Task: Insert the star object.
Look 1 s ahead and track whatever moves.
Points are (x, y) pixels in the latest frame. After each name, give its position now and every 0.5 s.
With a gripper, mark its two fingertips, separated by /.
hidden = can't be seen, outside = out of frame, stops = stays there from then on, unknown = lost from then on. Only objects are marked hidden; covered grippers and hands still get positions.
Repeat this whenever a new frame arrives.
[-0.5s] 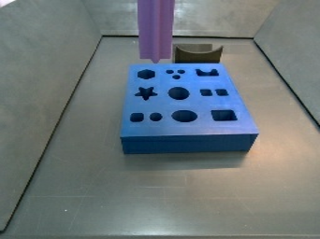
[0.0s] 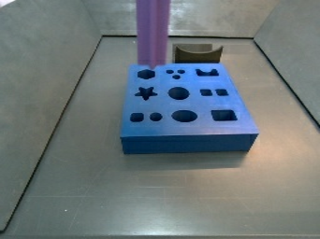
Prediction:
purple star peg: (153, 32) (142, 41) (139, 50)
robot gripper: outside (122, 8)/(154, 7) (122, 18)/(153, 18)

